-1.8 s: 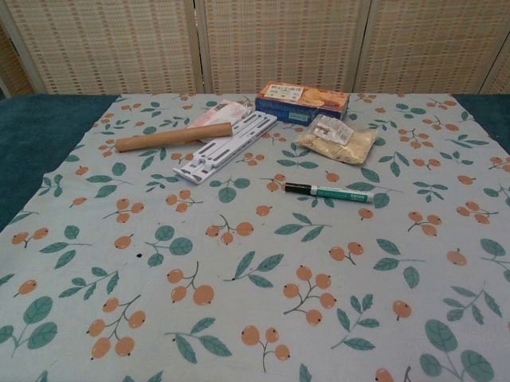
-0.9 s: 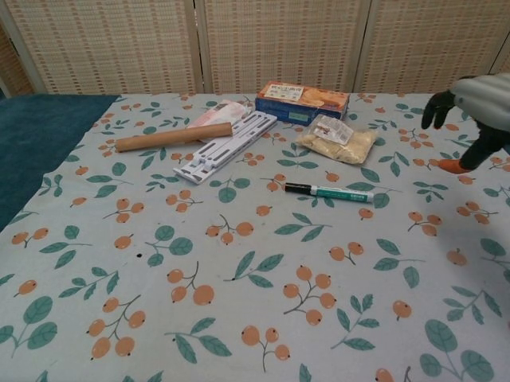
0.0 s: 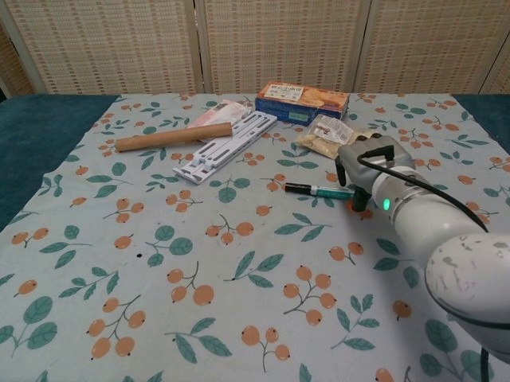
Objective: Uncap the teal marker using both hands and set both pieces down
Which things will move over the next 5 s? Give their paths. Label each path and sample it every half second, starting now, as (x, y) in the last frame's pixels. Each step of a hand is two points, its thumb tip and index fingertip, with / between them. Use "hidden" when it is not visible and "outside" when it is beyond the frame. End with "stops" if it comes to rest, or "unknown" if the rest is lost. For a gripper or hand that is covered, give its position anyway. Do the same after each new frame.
teal marker body: (339, 193) (338, 197) (340, 201) (342, 203) (330, 196) (303, 203) (270, 218) (259, 213) (255, 213) (252, 216) (249, 222)
black marker cap: (298, 189) (296, 191) (298, 198) (301, 194) (287, 188) (254, 200) (218, 214) (207, 208) (203, 205) (200, 207) (197, 213)
left robot hand: outside outside outside outside outside (0, 171)/(14, 120) (84, 203)/(104, 165) (134, 220)/(153, 185) (158, 224)/(172, 194) (176, 225)/(182, 204) (181, 224)/(180, 211)
right robot hand: (352, 205)/(343, 184) (340, 208)/(333, 190) (339, 210)/(334, 194) (340, 211)/(336, 195) (329, 205)/(324, 188) (303, 212)/(295, 196) (268, 228)/(262, 210) (258, 224)/(252, 206) (253, 223)/(248, 205) (250, 226)/(245, 208) (246, 231)/(241, 213)

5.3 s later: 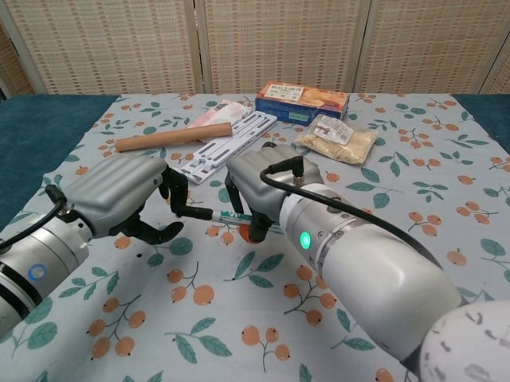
teal marker body: (247, 221) (252, 217) (249, 219) (247, 221) (245, 223) (244, 223) (244, 218) (249, 214) (259, 211) (278, 207) (294, 228)
black marker cap: (195, 213) (200, 208) (197, 209) (195, 211) (193, 213) (194, 207) (196, 196) (199, 192) (196, 193) (183, 202) (183, 230)
left robot hand: (180, 225)/(179, 213) (177, 220)/(192, 187) (187, 226)/(199, 197) (190, 223)/(198, 201) (192, 221)/(197, 205) (193, 215)/(195, 200) (193, 204)/(195, 188) (194, 199)/(196, 183) (188, 199)/(190, 184) (176, 207)/(178, 193) (170, 224)/(185, 188)
right robot hand: (244, 231)/(240, 213) (249, 227)/(245, 209) (245, 228)/(241, 210) (243, 230)/(239, 212) (241, 232)/(237, 214) (239, 232)/(236, 213) (240, 227)/(236, 208) (245, 223)/(241, 205) (257, 221)/(253, 203) (283, 218)/(276, 200) (302, 239)/(283, 209)

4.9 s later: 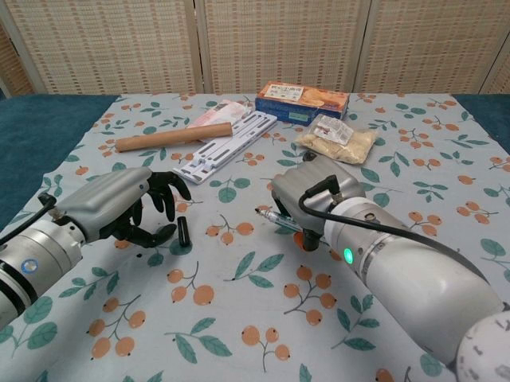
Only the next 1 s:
left robot hand: (174, 228)/(188, 197) (155, 209)/(174, 153) outside
right robot hand: (300, 237)/(286, 216) (309, 246)/(271, 181) outside

